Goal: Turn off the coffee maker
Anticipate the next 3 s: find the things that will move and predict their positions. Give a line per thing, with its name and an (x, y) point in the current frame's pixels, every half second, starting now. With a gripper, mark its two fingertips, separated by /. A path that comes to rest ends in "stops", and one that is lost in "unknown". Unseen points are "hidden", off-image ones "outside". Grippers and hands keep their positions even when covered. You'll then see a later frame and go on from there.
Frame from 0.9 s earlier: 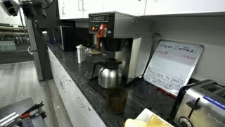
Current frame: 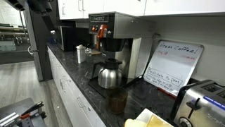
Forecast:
black robot gripper: (56, 38)/(55, 38) (66, 35)/(65, 35) (75, 32)/(75, 31) (85, 29)/(84, 28) (91, 29)/(91, 28) (93, 29)/(93, 28) (93, 30)/(93, 29)

